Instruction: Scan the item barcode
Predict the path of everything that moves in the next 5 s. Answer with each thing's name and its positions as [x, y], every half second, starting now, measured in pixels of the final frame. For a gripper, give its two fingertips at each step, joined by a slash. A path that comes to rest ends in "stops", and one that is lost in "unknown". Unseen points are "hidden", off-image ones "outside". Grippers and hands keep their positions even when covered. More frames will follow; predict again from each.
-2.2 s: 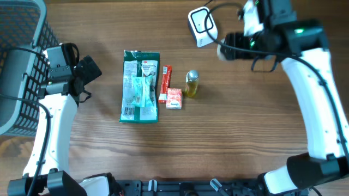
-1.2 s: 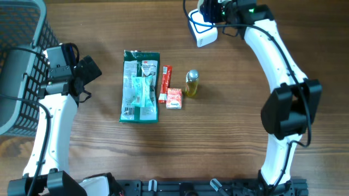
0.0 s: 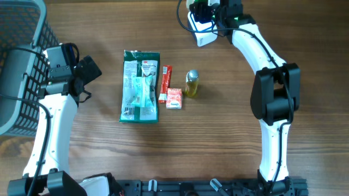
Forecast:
small jar with green lid: [194, 4] [230, 3] [278, 63] [296, 83] [297, 84] hidden [299, 82] stops
bottle of yellow liquid with silver cap: [191, 83] [191, 83] [191, 83] [191, 83] [191, 83] [191, 83] [191, 83] [191, 83] [191, 83] [192, 83] [198, 82]
robot's right gripper: [191, 7]/[205, 4] [235, 5]/[251, 7] [271, 59]/[288, 64] [288, 78]/[304, 85] [286, 77]/[310, 88] [253, 56]/[276, 64] [190, 63]/[215, 62] [179, 72]/[206, 70] [183, 77]/[201, 76] [183, 79]/[202, 77] [195, 75]/[205, 75]

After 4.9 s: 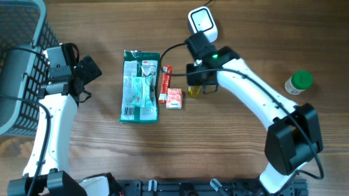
bottle of yellow liquid with silver cap: [196, 83] [209, 77] [207, 83] [205, 81] [203, 78] [203, 74] [206, 73] [216, 76] [215, 77] stops
robot's right gripper: [192, 78]/[202, 77] [213, 69]/[220, 70] [216, 75]/[218, 77] [215, 74]/[216, 76] [215, 69]/[215, 71] [216, 66]/[214, 67] [213, 67]/[217, 67] [214, 69]/[223, 69] [208, 67]/[218, 67] [204, 72]/[223, 72] [200, 71]/[226, 69]

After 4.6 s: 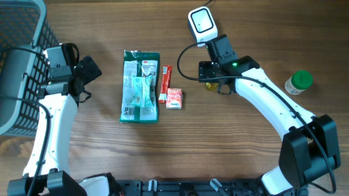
bottle of yellow liquid with silver cap: [213, 78] [213, 78] [213, 78] [213, 78] [213, 78] [213, 78] [213, 78] [210, 69] [199, 75] hidden hidden
robot's right gripper: [202, 71]/[224, 70] [201, 71]/[226, 68] [204, 66]/[223, 64] [206, 69]/[223, 67] [206, 69]/[222, 67] [208, 68]/[221, 67] [207, 70]/[220, 68] [211, 59]/[221, 59] [201, 68]/[205, 69] [218, 63]/[226, 63] [241, 11]/[253, 10]

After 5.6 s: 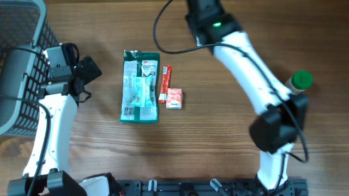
bottle of yellow liquid with silver cap: hidden [211, 11] [206, 13] [209, 15] hidden [277, 63] [276, 65] [282, 69] [286, 70] stops
robot's right gripper: [201, 10]/[210, 4] [200, 8]/[207, 4] [194, 10]/[201, 6] [194, 11]/[201, 7] [214, 13]/[224, 7] [264, 44]/[276, 44] [277, 48]/[288, 50] [283, 60]/[293, 63] [276, 58]/[301, 65] [276, 48]/[305, 56] [206, 57]/[225, 54]

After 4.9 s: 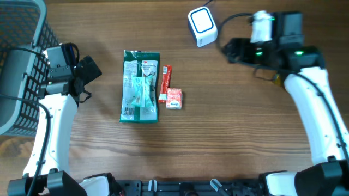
small red and white tissue pack: [174, 99] [174, 99] [174, 99] [174, 99] [174, 99] [175, 100] [177, 98] [181, 95] [193, 85] [199, 85] [206, 85]
robot's right gripper: [219, 50]/[241, 49] [172, 91]/[181, 90] [173, 99]/[182, 97] [175, 96]/[182, 96] [176, 97]/[182, 96] [178, 100]/[183, 100] [181, 98]/[186, 98] [182, 97]/[182, 97] [207, 82]/[207, 82] [213, 84]/[213, 84] [214, 85]/[215, 85]

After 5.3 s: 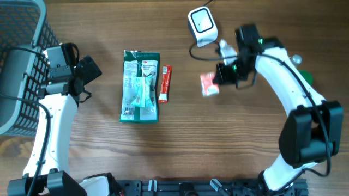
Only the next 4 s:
small red and white tissue pack: [209, 84] hidden hidden hidden hidden hidden [243, 87] [246, 85] [248, 84]
robot's right gripper: [215, 80]/[215, 80] [215, 29]/[215, 29] [212, 18]/[212, 18] [210, 14]/[210, 14] [203, 17]/[203, 17] [218, 22]/[219, 22] [244, 78]/[245, 78] [237, 78]/[252, 76] [227, 77]/[230, 77]

